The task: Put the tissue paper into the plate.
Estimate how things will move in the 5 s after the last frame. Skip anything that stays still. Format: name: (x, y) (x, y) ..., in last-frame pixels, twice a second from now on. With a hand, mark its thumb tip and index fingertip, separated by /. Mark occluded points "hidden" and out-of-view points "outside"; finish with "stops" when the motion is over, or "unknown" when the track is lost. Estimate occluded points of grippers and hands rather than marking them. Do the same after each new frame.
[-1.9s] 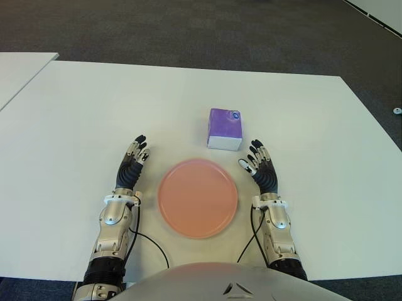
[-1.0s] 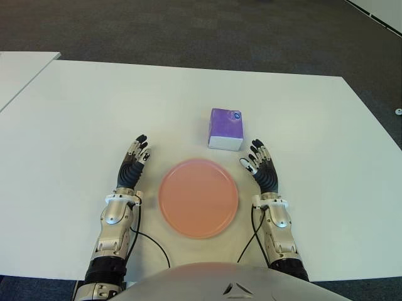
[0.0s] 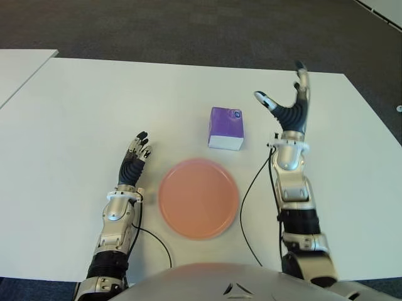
purple tissue pack: (225, 129) (225, 129) (226, 129) (228, 127) (230, 125) (233, 123) (234, 122) (234, 122) (234, 122) (234, 123) (235, 127)
right robot hand: (256, 93)/(298, 62) (220, 106)/(236, 70) (205, 133)/(204, 98) (206, 143)/(200, 111) (213, 142)/(208, 112) (221, 141)/(216, 113) (223, 140)/(220, 112) (222, 138)/(220, 111) (222, 139)/(221, 112) (222, 141)/(221, 113) (222, 146)/(221, 118)

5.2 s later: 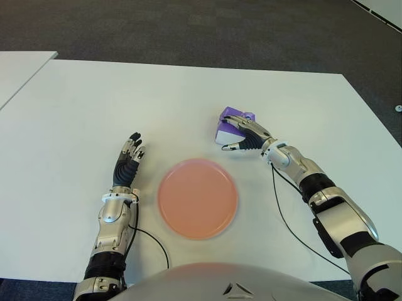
purple tissue pack: (235, 129) (238, 132) (243, 139) (248, 145) (252, 151) stops
right robot hand: (222, 149)/(222, 120) (227, 155)/(225, 125) (233, 163)/(230, 132) (239, 171)/(235, 138) (245, 177)/(239, 141) (248, 163)/(247, 120) (249, 145)/(254, 101) (249, 136)/(255, 97) (244, 153)/(246, 116) (242, 177)/(239, 138) (244, 184)/(240, 145)

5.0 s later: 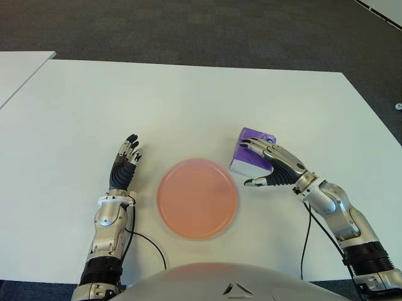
right robot hand: (244, 184)/(240, 145) (244, 184)/(238, 145) (255, 166)/(258, 131) (259, 156)/(265, 122) (260, 151)/(268, 118) (258, 152)/(265, 120) (256, 152)/(263, 122) stops

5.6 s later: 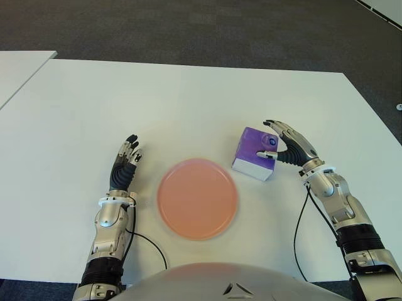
purple tissue pack: (255, 154) (255, 154) (249, 157) (244, 160) (243, 161) (247, 158) (251, 155) (253, 153) stops
right robot hand: (257, 154)/(263, 123) (257, 154)/(263, 123) (240, 186)/(236, 146) (228, 206)/(218, 162) (228, 203)/(219, 161) (230, 196)/(224, 156) (234, 189)/(229, 150) (238, 184)/(234, 145) (241, 181)/(238, 141) (243, 175)/(242, 135) (245, 168)/(245, 131)

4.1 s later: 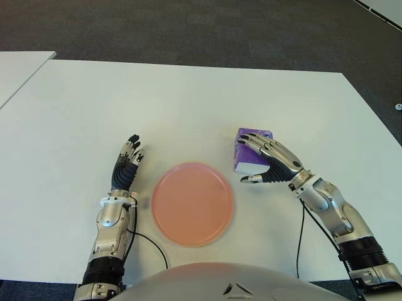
purple tissue pack: (254, 152) (254, 152) (255, 152) (255, 152) (255, 152) (255, 152) (255, 152) (253, 154) (249, 157) (247, 156) (246, 152)
right robot hand: (241, 181)/(238, 141) (244, 174)/(242, 134) (245, 167)/(245, 130) (247, 160)/(248, 126) (247, 157)/(250, 125) (247, 157)/(250, 125) (247, 157)/(250, 125) (245, 166)/(245, 133) (240, 181)/(237, 145) (237, 183)/(234, 146) (236, 178)/(233, 142)

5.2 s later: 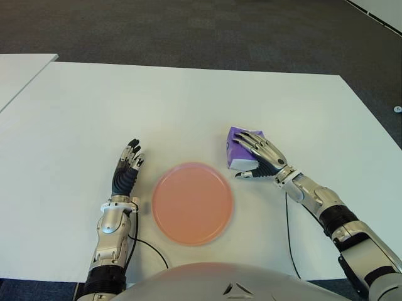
purple tissue pack: (246, 149) (247, 145) (246, 142) (246, 144) (246, 145) (246, 146) (245, 146) (244, 145) (241, 129) (239, 108) (244, 96)
right robot hand: (236, 176)/(233, 140) (237, 169)/(236, 134) (232, 165)/(235, 131) (232, 165)/(235, 135) (231, 165)/(236, 138) (231, 165)/(236, 139) (231, 165)/(235, 139) (230, 165)/(235, 139) (225, 155)/(234, 127) (220, 142)/(237, 109) (222, 134)/(243, 99)

